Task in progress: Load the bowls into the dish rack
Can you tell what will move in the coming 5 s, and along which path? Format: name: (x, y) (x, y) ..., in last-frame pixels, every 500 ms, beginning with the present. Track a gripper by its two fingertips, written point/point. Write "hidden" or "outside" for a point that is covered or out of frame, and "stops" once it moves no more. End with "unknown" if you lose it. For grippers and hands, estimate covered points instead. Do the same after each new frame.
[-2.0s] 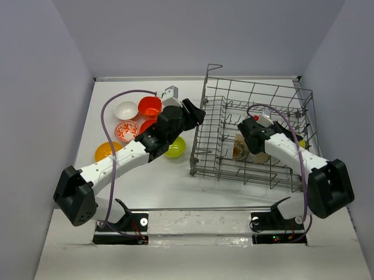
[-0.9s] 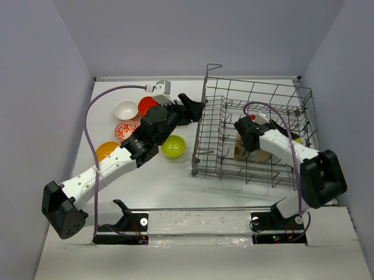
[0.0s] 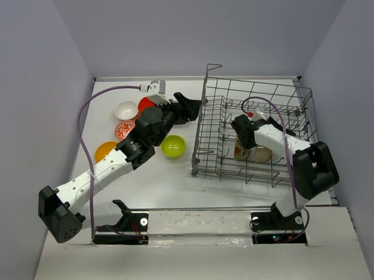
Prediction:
robot's left gripper: (185, 103)/(200, 101) (184, 104)/(200, 102) (184, 105)/(200, 102) (180, 106)/(196, 102) (136, 121)/(148, 110) (124, 134)/(133, 121) (118, 141)/(126, 127) (121, 142)/(129, 130) (132, 139)/(143, 127) (161, 147)/(173, 140) (161, 153)/(173, 146)
robot's right gripper: (293, 135)/(295, 133) (288, 140)/(292, 136) (278, 139)/(286, 135) (275, 121)/(286, 119) (260, 110)/(272, 112) (247, 125)/(259, 125) (246, 127)/(258, 128) stops

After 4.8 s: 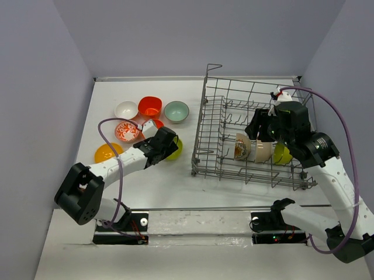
lime green bowl: (171, 148) (169, 149) (169, 149) (170, 149) (172, 148) (177, 97) (223, 95) (240, 101) (250, 106) (252, 109) (254, 107)
robot's left gripper: (162, 153)/(173, 146) (160, 150)/(172, 142) (158, 153)/(169, 145) (159, 158)/(168, 152) (164, 155)/(164, 155) (164, 104)/(164, 104) (210, 95)/(210, 95) (225, 101)/(225, 101) (234, 106)/(234, 106) (237, 108)/(237, 108) (240, 105)/(240, 105)
robot's right gripper: (246, 128)/(258, 128) (245, 129)/(257, 129) (245, 129)/(257, 129) (245, 131)/(257, 131) (245, 131)/(257, 131) (240, 113)/(252, 113) (252, 96)/(265, 97) (258, 98)/(271, 99) (256, 99)/(266, 100) (262, 106)/(265, 106) (262, 106)/(267, 107)

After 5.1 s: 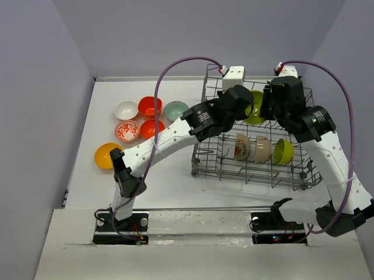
lime green bowl: (254, 107) (266, 112) (279, 117) (295, 131) (307, 141) (308, 145) (308, 148) stops
robot's left gripper: (240, 105)/(240, 105) (236, 105)/(254, 107) (186, 112)/(211, 114) (144, 122)/(167, 122) (146, 127)/(168, 128) (151, 125)/(173, 126) (155, 124)/(176, 126) stops
robot's right gripper: (262, 107)/(267, 107) (271, 107)/(272, 107) (298, 115)/(300, 116) (315, 125)/(316, 124) (317, 137)/(318, 137) (320, 144)/(321, 144) (317, 140)/(318, 139) (316, 140)/(317, 139) (315, 141)/(316, 140) stops

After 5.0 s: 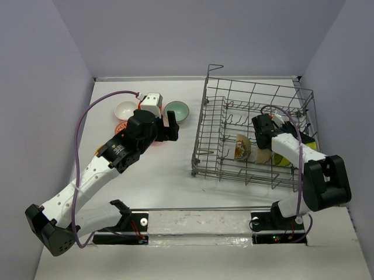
lime green bowl: (306, 148) (305, 148) (305, 149) (304, 149) (302, 148) (301, 148) (301, 147) (300, 147) (299, 145) (295, 142) (294, 141)
robot's right gripper: (313, 141)/(314, 140) (313, 140)/(314, 140) (313, 141)/(314, 139) (311, 144)/(315, 140) (310, 146)/(316, 140) (309, 145)/(316, 139) (308, 141)/(315, 136) (309, 142)/(318, 136) (303, 139)/(314, 135) (299, 140)/(311, 137) (287, 130)/(300, 130)

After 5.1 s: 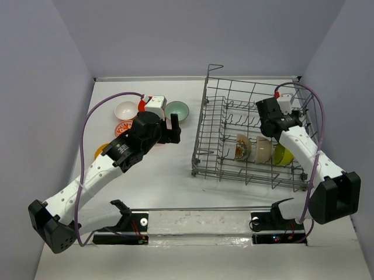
lime green bowl: (293, 141) (290, 139) (289, 137) (288, 137) (288, 138) (288, 138) (288, 136) (289, 133) (289, 130) (291, 123) (296, 118)
robot's right gripper: (284, 132)/(297, 132) (292, 126)/(304, 130) (293, 124)/(305, 128) (293, 125)/(305, 129) (292, 131)/(304, 135) (296, 134)/(308, 137) (300, 135)/(310, 139) (299, 131)/(307, 134) (302, 128)/(306, 130) (305, 122)/(306, 122) (311, 119)/(311, 119)

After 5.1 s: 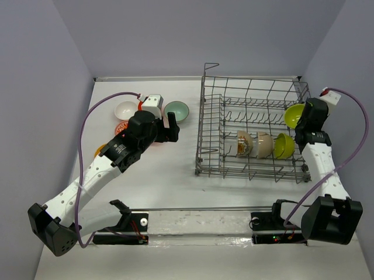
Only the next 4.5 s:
lime green bowl: (297, 117) (309, 113) (320, 123) (318, 130) (314, 136) (314, 137) (309, 142) (306, 142) stops
robot's right gripper: (313, 119)/(313, 119) (328, 114)/(328, 114) (332, 123)/(332, 123) (326, 128)/(326, 128) (320, 128)/(320, 128) (317, 130)/(317, 130) (311, 133)/(311, 133) (307, 132)/(307, 132) (306, 132)/(306, 132) (303, 133)/(305, 131)

